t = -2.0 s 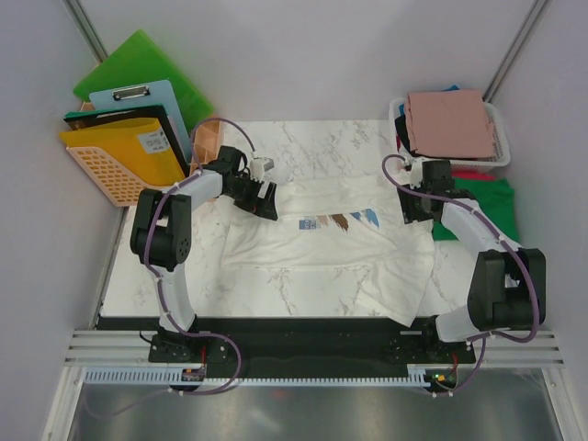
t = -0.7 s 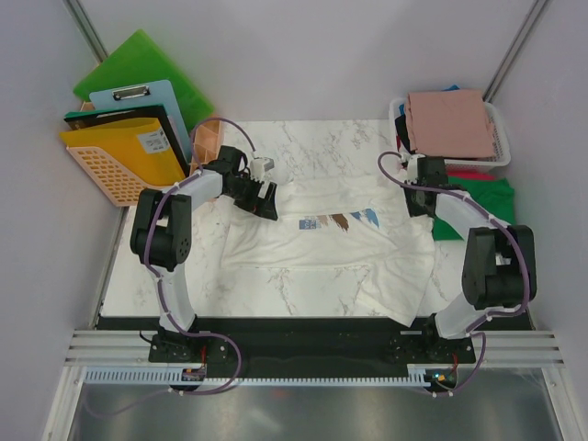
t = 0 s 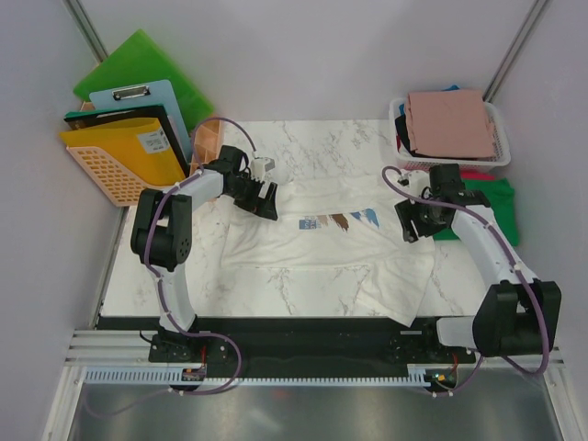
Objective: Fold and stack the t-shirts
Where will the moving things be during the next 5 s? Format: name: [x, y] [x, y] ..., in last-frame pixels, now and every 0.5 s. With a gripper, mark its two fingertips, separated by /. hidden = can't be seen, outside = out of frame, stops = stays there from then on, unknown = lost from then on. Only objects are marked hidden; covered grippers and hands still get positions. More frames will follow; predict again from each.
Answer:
white printed t-shirt: [338, 233] [338, 233] [338, 233] [338, 233] [338, 233] [338, 233] [338, 233] [338, 233] [335, 233] [323, 233] [307, 233]
robot's left gripper: [258, 210]/[276, 219] [258, 210]/[276, 219] [258, 210]/[276, 219] [258, 210]/[276, 219] [258, 210]/[276, 219] [258, 210]/[276, 219] [257, 211]/[275, 220] [257, 211]/[275, 221] [252, 209]/[271, 220] [237, 213]/[258, 223] [221, 212]/[242, 220]
robot's right gripper: [405, 238]/[424, 229] [406, 223]/[406, 223] [400, 235]/[400, 235] [408, 227]/[408, 227] [388, 179]/[406, 175] [403, 183]/[413, 182] [407, 183]/[418, 180] [407, 184]/[419, 181] [412, 185]/[425, 182] [414, 180]/[427, 177] [392, 187]/[403, 182]

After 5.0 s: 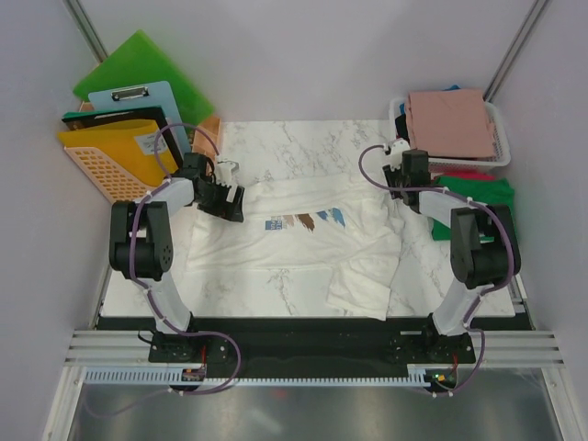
white printed t-shirt: [307, 233] [307, 233] [317, 233] stops
robot's left gripper: [221, 212]/[242, 220] [221, 212]/[242, 220] [221, 212]/[243, 220] [223, 212]/[244, 220] [223, 213]/[244, 220] [223, 213]/[244, 220] [223, 213]/[244, 220] [223, 212]/[244, 219] [223, 212]/[244, 219] [223, 212]/[244, 219] [196, 204]/[222, 214]
robot's right gripper: [394, 187]/[405, 183] [367, 191]/[377, 186] [381, 190]/[392, 186] [403, 191]/[414, 187] [398, 199]/[400, 198] [399, 214]/[409, 212] [400, 221]/[404, 221] [404, 215]/[404, 215] [406, 223]/[408, 223] [412, 223]/[430, 218] [422, 223]/[446, 216]

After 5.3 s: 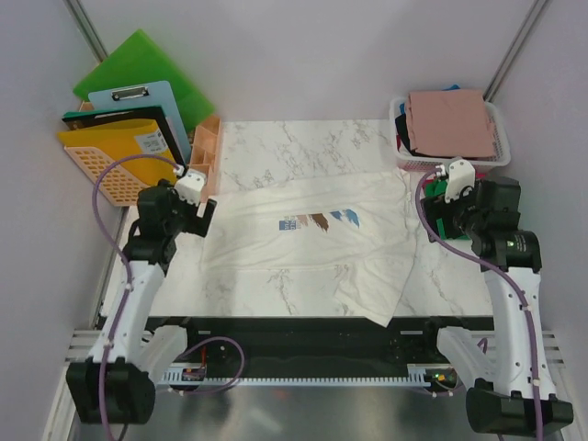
white printed t-shirt: [321, 232] [321, 232] [321, 232] [321, 232] [319, 230] [315, 225] [311, 220] stops
robot's left gripper: [178, 201]/[208, 214] [98, 223]/[142, 215] [96, 223]/[138, 212] [124, 217]/[163, 215] [125, 220]/[164, 219] [126, 220]/[165, 220] [128, 222]/[166, 222] [131, 223]/[169, 223] [135, 224]/[172, 225] [137, 225]/[174, 226] [140, 225]/[176, 228]
robot's right gripper: [424, 222]/[454, 209] [417, 276]/[430, 252] [421, 297]/[425, 269] [373, 237]/[389, 214] [329, 189]/[352, 176] [313, 204]/[337, 192] [303, 195]/[326, 184] [298, 182]/[321, 172] [315, 158]/[343, 147] [366, 179]/[397, 167] [397, 201]/[427, 198]

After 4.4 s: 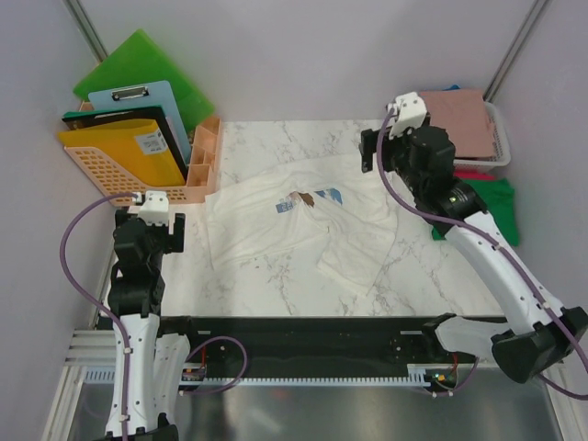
white printed t-shirt: [311, 215] [311, 215] [311, 215] [311, 215] [311, 215] [311, 215] [311, 215] [317, 229] [320, 234] stops
robot's left gripper: [136, 224]/[173, 226] [140, 225]/[176, 228] [142, 226]/[178, 229] [156, 230]/[190, 235] [156, 229]/[190, 235] [158, 230]/[192, 236] [164, 232]/[197, 241] [166, 232]/[198, 242] [170, 233]/[201, 243] [209, 246]/[232, 264] [216, 245]/[238, 262]
robot's right gripper: [362, 144]/[398, 133] [402, 198]/[433, 194] [385, 198]/[412, 198] [381, 209]/[406, 210] [378, 197]/[402, 199] [380, 197]/[403, 199] [386, 201]/[394, 202] [400, 222]/[400, 222] [406, 219]/[430, 215] [424, 213]/[453, 208] [422, 220]/[451, 216]

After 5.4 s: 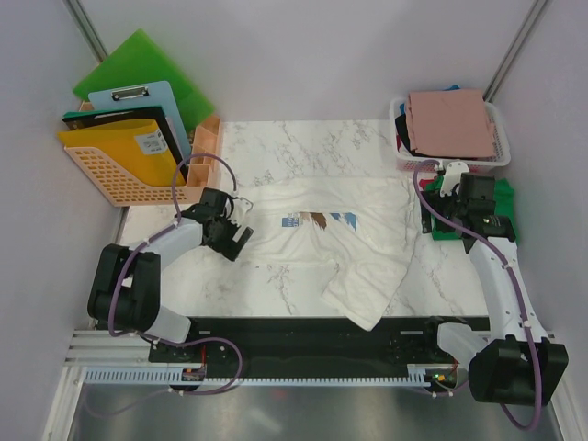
white printed t-shirt: [321, 234] [321, 234] [321, 234] [320, 234] [317, 236] [309, 239] stops
robot's left gripper: [213, 239]/[236, 255] [211, 241]/[234, 258] [217, 238]/[240, 254] [220, 238]/[242, 254] [210, 240]/[233, 257] [197, 244]/[222, 259] [180, 233]/[207, 247] [133, 208]/[170, 208] [109, 215]/[147, 208] stops
robot's right gripper: [423, 220]/[453, 215] [422, 222]/[451, 217] [421, 221]/[449, 217] [421, 220]/[450, 216] [422, 220]/[451, 215] [423, 221]/[451, 215] [417, 225]/[445, 212] [387, 277]/[391, 248] [355, 323]/[346, 299] [335, 326]/[331, 297] [328, 309]/[331, 283]

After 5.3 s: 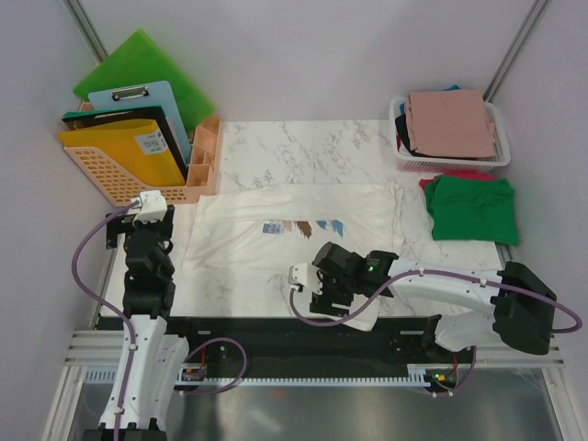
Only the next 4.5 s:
robot's left gripper: [111, 218]/[149, 212] [112, 218]/[149, 213] [111, 218]/[149, 213] [113, 218]/[151, 213] [116, 218]/[154, 215] [120, 220]/[157, 218] [123, 219]/[160, 218] stops
robot's right gripper: [329, 313]/[329, 286] [330, 327]/[327, 303] [323, 312]/[323, 311] [330, 311]/[330, 311] [331, 295]/[331, 295] [346, 268]/[346, 267] [351, 261]/[351, 234] [365, 291]/[363, 264] [361, 307]/[357, 283] [352, 294]/[352, 294]

